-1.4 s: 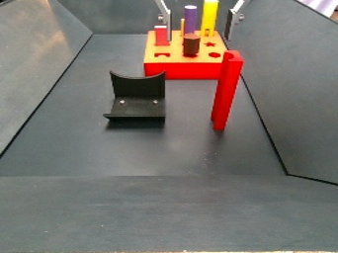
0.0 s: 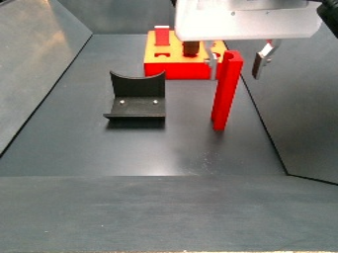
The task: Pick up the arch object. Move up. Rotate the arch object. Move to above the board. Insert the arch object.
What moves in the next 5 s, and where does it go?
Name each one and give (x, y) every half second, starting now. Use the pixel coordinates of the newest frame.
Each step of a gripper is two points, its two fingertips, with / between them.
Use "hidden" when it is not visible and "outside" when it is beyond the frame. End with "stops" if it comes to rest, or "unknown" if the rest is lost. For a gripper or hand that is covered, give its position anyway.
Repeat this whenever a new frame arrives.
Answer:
red arch peg: (226, 91) (228, 83) (231, 74) (230, 62) (223, 44) (217, 43) (212, 69) (211, 74) stops
gripper: (222, 77)/(243, 76) (224, 76)/(244, 76) (220, 71)/(240, 70) (221, 39)/(243, 40) outside (209, 29)/(229, 29) (205, 57)/(223, 57) (192, 53)/(234, 54) (196, 23)/(242, 24) (197, 23)/(244, 29) (200, 21)/(242, 32)

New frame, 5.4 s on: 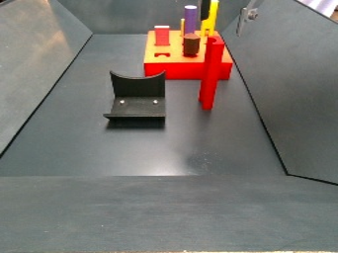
red arch peg: (211, 73) (211, 73) (211, 73) (211, 73) (205, 64) (193, 46) (184, 23) (185, 6) (188, 2) hidden hidden
gripper: (205, 20)/(238, 34) (211, 19)/(232, 35) (216, 20)/(226, 36) (213, 44)/(221, 62) (209, 56)/(212, 64) (193, 25)/(195, 33) outside outside outside outside outside

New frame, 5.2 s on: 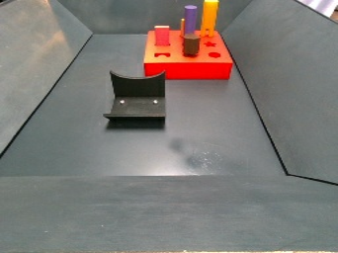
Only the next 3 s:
red arch peg: hidden (181, 0) (172, 3) (164, 9) (162, 16) (159, 23) (168, 29)
gripper: outside outside outside (150, 1)/(165, 1) (152, 7)/(167, 7) (150, 10)/(166, 10) (160, 16)/(175, 16)

